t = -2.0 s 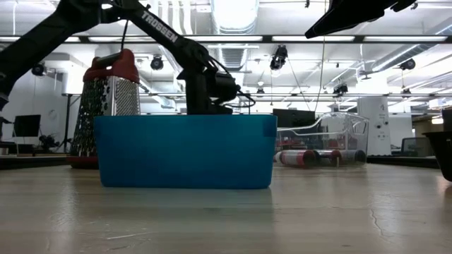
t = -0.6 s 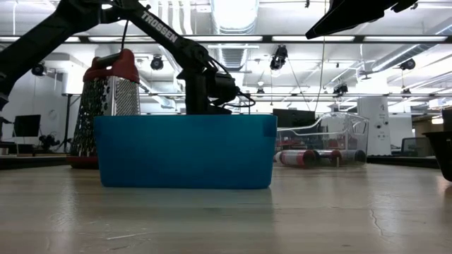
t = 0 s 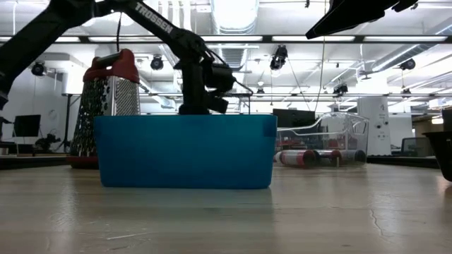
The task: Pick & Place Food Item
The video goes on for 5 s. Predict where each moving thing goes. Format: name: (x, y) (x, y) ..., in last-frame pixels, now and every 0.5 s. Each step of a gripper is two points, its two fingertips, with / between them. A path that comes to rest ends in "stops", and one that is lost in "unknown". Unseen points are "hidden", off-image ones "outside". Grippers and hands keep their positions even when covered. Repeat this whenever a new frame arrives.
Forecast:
dark sauce bottle with white label: hidden hidden hidden (244, 81) (242, 51) (233, 35) (227, 35) (227, 39) stops
robot's left gripper: (197, 149)/(196, 149) (206, 125)/(206, 125) (221, 114)/(220, 113) (252, 79)/(251, 76) (252, 45)/(252, 42) (234, 32)/(233, 29) (226, 25)/(225, 21) (227, 29)/(225, 25) (228, 37)/(227, 34) stops
robot's right gripper: (316, 33)/(308, 37) (316, 35)/(308, 38) (316, 36)/(308, 39) (315, 35)/(308, 39) (315, 37)/(308, 40) (300, 12)/(295, 18) outside/(283, 7) (259, 2)/(258, 14) (231, 10)/(232, 21) (231, 13)/(231, 26) (222, 16)/(223, 28)

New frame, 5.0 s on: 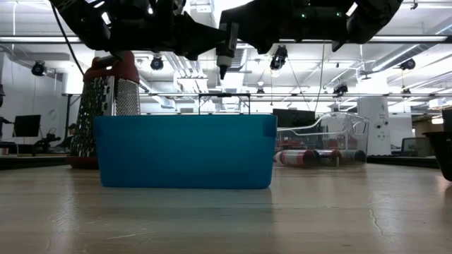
dark sauce bottle with white label: (227, 41) (227, 42) (227, 41) (225, 43) (236, 56) (255, 75) (274, 94) (300, 105) (308, 110) (312, 113) (316, 117)
robot's left gripper: (228, 38)/(227, 35) (228, 38)/(227, 35) (228, 38)/(226, 34) (227, 41)/(225, 38) (222, 44)/(217, 39) (215, 39)/(209, 32) stops
robot's right gripper: (222, 16)/(223, 28) (222, 19)/(223, 29) (222, 20)/(222, 26) (222, 22)/(222, 26) (222, 20)/(222, 24) (230, 55)/(231, 57) (259, 89)/(260, 86) (288, 102)/(287, 98) (294, 106)/(293, 104) (293, 107)/(293, 106) (301, 113)/(300, 113)

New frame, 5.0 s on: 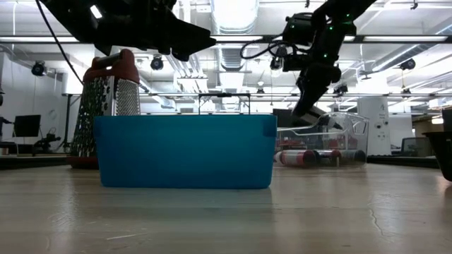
dark sauce bottle with white label: (316, 117) (314, 128) (311, 139) (312, 141) (309, 142) (304, 143) (303, 143) (300, 144) (296, 146) stops
robot's left gripper: (215, 41)/(209, 34) (215, 42)/(209, 35) (215, 44)/(209, 37) (215, 44)/(209, 36) (215, 43)/(209, 36) (215, 44)/(208, 37) (201, 28)/(195, 21) (187, 19)/(181, 11) (168, 12)/(160, 1) outside outside
robot's right gripper: (301, 113)/(300, 113) (297, 130)/(296, 130) (294, 142)/(292, 142) (294, 142)/(292, 143) (293, 142)/(291, 142) (293, 141)/(290, 143) (271, 111)/(269, 114) (254, 53)/(250, 59) (261, 20)/(255, 28) (260, 2)/(253, 14) outside/(253, 12)

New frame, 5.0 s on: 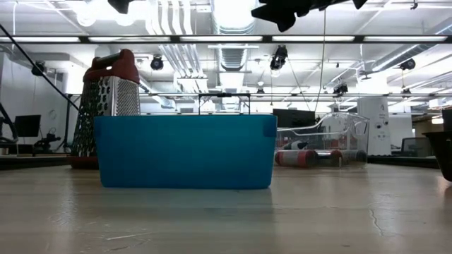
robot's left gripper: outside outside (108, 6)/outside (74, 10)/outside (67, 37)/(27, 13) (81, 50)/(51, 31) (103, 65)/(85, 52) (123, 78)/(118, 72) (125, 83)/(124, 77) (124, 90)/(122, 84) (121, 79)/(109, 70)
robot's right gripper: outside/(253, 12) outside outside outside outside/(340, 4) (390, 31)/(362, 46) (370, 48)/(352, 57) (344, 66)/(338, 71) (339, 72)/(334, 77) (339, 72)/(334, 77) (348, 64)/(337, 72)

